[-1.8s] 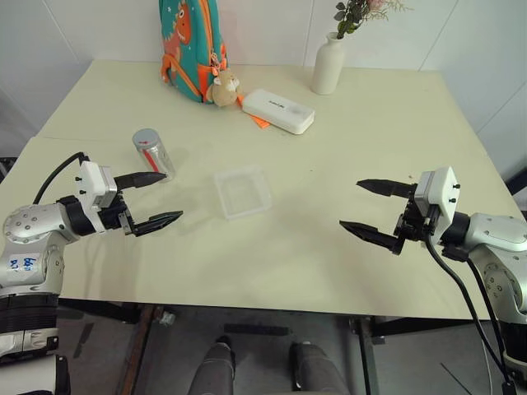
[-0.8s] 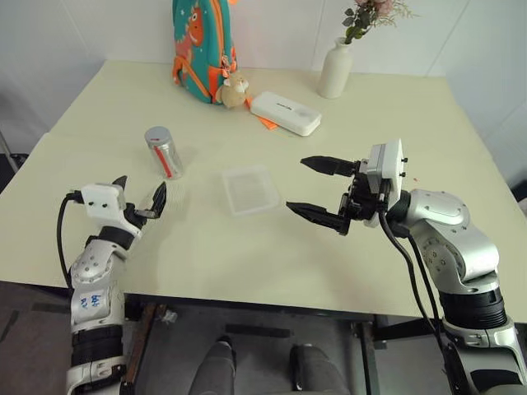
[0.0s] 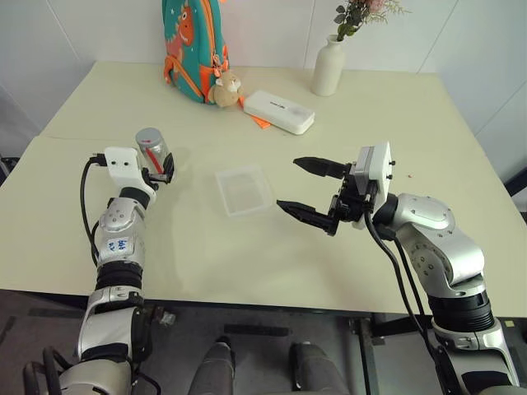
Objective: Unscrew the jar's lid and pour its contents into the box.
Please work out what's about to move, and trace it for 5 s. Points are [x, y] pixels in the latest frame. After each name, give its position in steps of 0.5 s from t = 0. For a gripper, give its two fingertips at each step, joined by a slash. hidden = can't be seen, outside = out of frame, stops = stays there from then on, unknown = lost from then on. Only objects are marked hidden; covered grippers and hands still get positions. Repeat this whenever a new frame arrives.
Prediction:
silver jar with red stripe: [156, 156] [156, 156] [166, 139] [223, 177] [248, 185] [253, 184] [261, 198] [263, 202] [260, 198] stops
grey lid with red mark: [149, 137] [149, 137] [155, 120] [220, 153] [247, 161] [251, 160] [260, 174] [263, 178] [258, 174] stops
left gripper: [135, 150]/[171, 152] [137, 146]/[174, 146] [148, 129]/[176, 131] [219, 160]/[235, 176] [245, 167]/[258, 189] [249, 167]/[263, 189] [259, 176]/[270, 205] [263, 178]/[273, 210] [259, 175]/[270, 204] stops
right gripper: [292, 161]/[276, 202] [294, 160]/[276, 201] [295, 160]/[274, 198] [264, 149]/[241, 184] [253, 143]/[228, 176] [252, 144]/[231, 170] [251, 157]/[246, 187] [250, 160]/[252, 199] [246, 144]/[246, 192] [238, 141]/[233, 188] [244, 139]/[237, 185]

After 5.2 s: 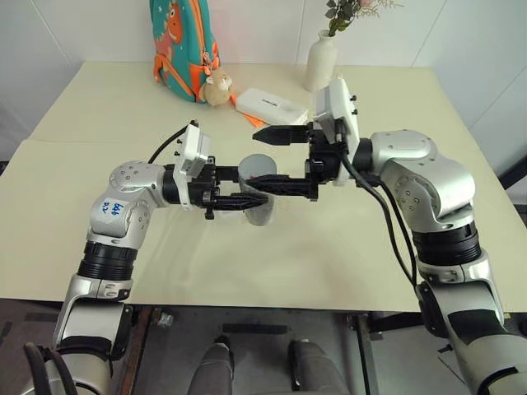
right gripper: [252, 136]/[245, 181] [298, 123]/[291, 162] [239, 139]/[231, 183] [245, 138]/[237, 182] [283, 135]/[275, 173] [275, 137]/[272, 179] [236, 147]/[230, 188] [245, 142]/[238, 182] [261, 144]/[257, 185] [268, 145]/[263, 184] [263, 143]/[259, 182]

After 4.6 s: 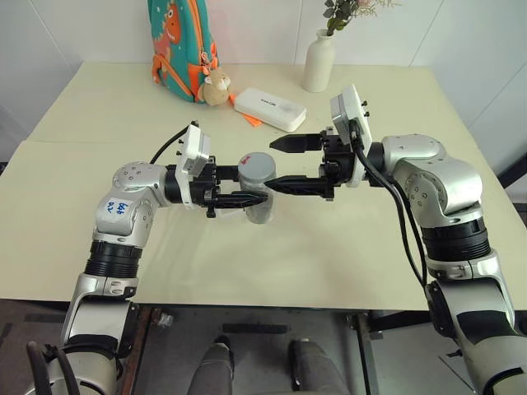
silver jar with red stripe: [258, 191] [258, 192] [258, 193] [259, 193] [259, 192] [259, 192] [258, 192] [257, 190] [251, 185] [241, 179] [231, 169]
grey lid with red mark: [257, 167] [257, 168] [257, 169] [258, 168] [257, 168] [257, 168] [257, 167] [255, 165] [295, 161] [351, 169] [354, 218]
left gripper: [259, 171]/[268, 197] [259, 173]/[268, 198] [259, 173]/[269, 200] [259, 173]/[269, 199] [259, 172]/[269, 198] [259, 171]/[268, 197] [259, 171]/[268, 197] [257, 170]/[267, 196] [249, 166]/[261, 191] [239, 162]/[251, 185] [228, 155]/[242, 174]
right gripper: [268, 145]/[263, 183] [261, 143]/[258, 181] [253, 142]/[252, 181] [243, 147]/[240, 185] [245, 140]/[242, 172] [245, 133]/[242, 162] [241, 142]/[236, 178] [237, 147]/[232, 178] [281, 144]/[272, 167] [346, 151]/[328, 169] [355, 187]/[334, 202]

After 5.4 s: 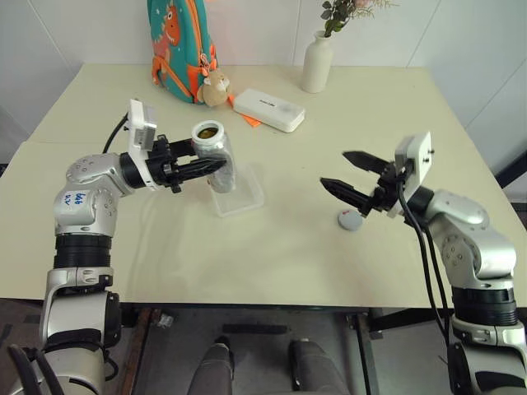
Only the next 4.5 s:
silver jar with red stripe: [215, 157] [189, 147] [188, 146] [212, 125] [219, 136] [191, 92] [136, 143] [123, 160] [123, 160] [133, 157]
small brown pellet: hidden hidden hidden hidden [245, 191] [255, 188] [249, 188] [248, 188] [248, 188] [256, 188]
left gripper: [211, 145]/[226, 161] [186, 134]/[201, 151] [190, 128]/[206, 153] [215, 124]/[229, 128] [221, 137]/[235, 144] [183, 95]/[197, 77] [121, 134]/[144, 136] [110, 158]/[137, 160] [100, 177]/[136, 182] [131, 178]/[155, 211]
right gripper: [343, 153]/[320, 179] [300, 168]/[284, 202] [303, 174]/[287, 206] [305, 167]/[285, 197] [304, 164]/[282, 192] [309, 166]/[287, 194] [318, 165]/[296, 197] [317, 167]/[296, 202] [310, 175]/[291, 210] [315, 172]/[299, 209]

